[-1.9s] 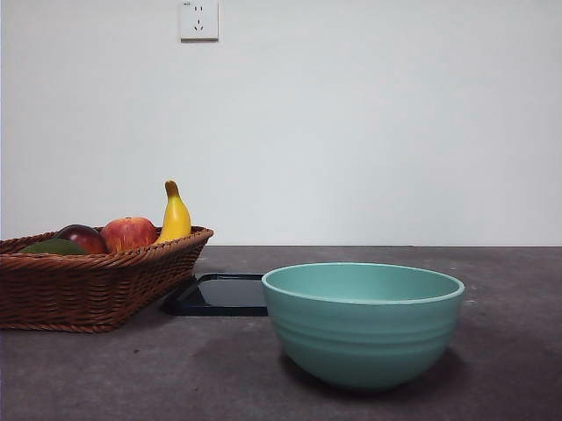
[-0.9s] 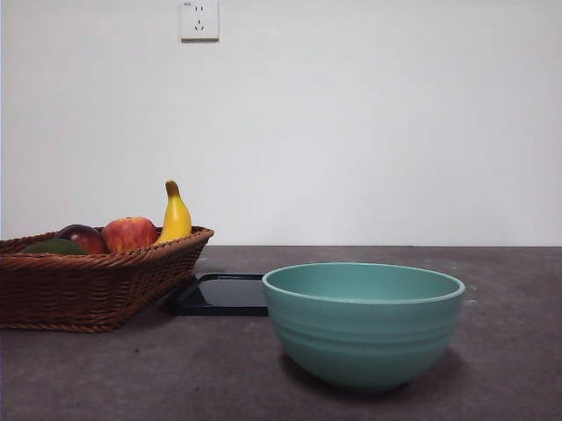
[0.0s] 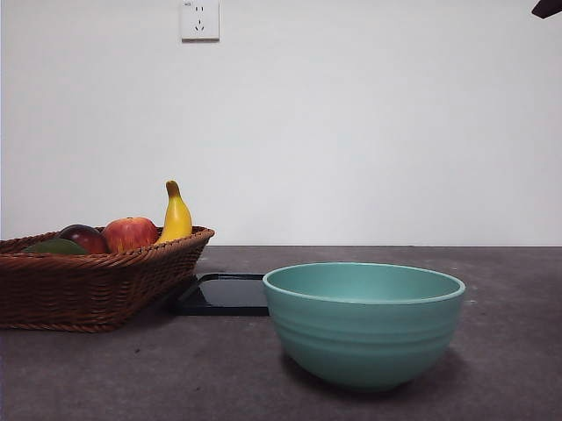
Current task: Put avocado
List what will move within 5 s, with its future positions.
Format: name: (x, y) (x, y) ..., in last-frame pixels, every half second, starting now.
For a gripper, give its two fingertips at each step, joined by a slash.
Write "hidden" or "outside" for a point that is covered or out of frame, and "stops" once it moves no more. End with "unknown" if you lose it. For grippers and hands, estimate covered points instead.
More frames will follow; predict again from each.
green avocado: (53, 260) (53, 260) (52, 260) (47, 260) (104, 155) (268, 140) (354, 255) (362, 306) (365, 309) stops
left gripper: outside (0, 164)/(67, 152) (19, 268)/(89, 259) (23, 279)/(80, 271) (84, 167)/(138, 159) (250, 153)/(311, 138) (330, 268)/(398, 267) (332, 285)/(401, 283) (319, 185)/(390, 160) (165, 73)/(225, 38) (48, 81)/(95, 20)
right gripper: (533, 11)/(541, 18) (532, 14)/(540, 20) (531, 16)/(539, 22) (531, 16)/(539, 22) (531, 16)/(539, 22) (536, 19)/(544, 25) (541, 22)/(550, 28) (542, 23)/(551, 29) (542, 23)/(551, 29) (523, 7)/(552, 31) (487, 17)/(537, 70)

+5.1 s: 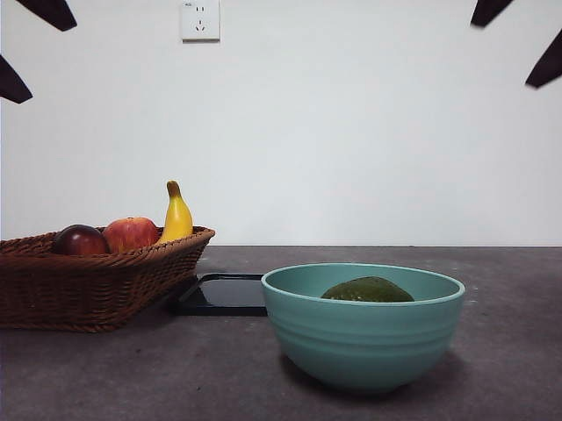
green avocado: (366, 310) (366, 310) (366, 310) (339, 302) (317, 219) (302, 245) (301, 256) stops
teal bowl: (363, 325) (363, 325) (363, 325) (345, 320) (311, 231) (302, 251) (303, 264) stops
left gripper: (28, 99)/(72, 27) (35, 92)/(76, 12) (35, 92)/(76, 12) (35, 92)/(76, 12) (36, 92)/(76, 12) (36, 92)/(76, 12) (38, 91)/(78, 11) (38, 91)/(79, 11) (39, 90)/(79, 11) (40, 90)/(80, 11) (44, 79)/(73, 25)
right gripper: (476, 25)/(531, 85) (398, 186)/(452, 211) (381, 278)/(414, 280) (382, 296)/(397, 292) (354, 214)/(362, 211) (340, 241)/(346, 238) (334, 252)/(348, 254) (337, 174)/(364, 185) (377, 52)/(408, 67) (423, 9)/(455, 35) (436, 25)/(459, 50)

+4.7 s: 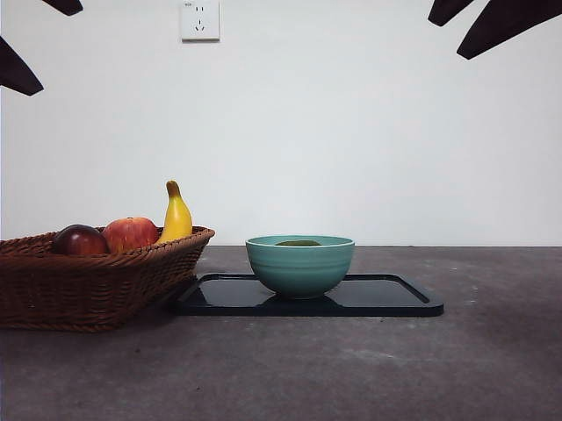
left gripper: (40, 90)/(80, 11) (48, 69)/(67, 38) (58, 33)/(65, 26) outside outside outside outside outside outside outside outside
right gripper: (434, 22)/(464, 56) (437, 28)/(455, 45) (439, 31)/(450, 39) (439, 31)/(450, 39) (438, 31)/(450, 39) (438, 31)/(450, 39) (438, 31)/(450, 39) (456, 11)/(468, 21) outside outside outside

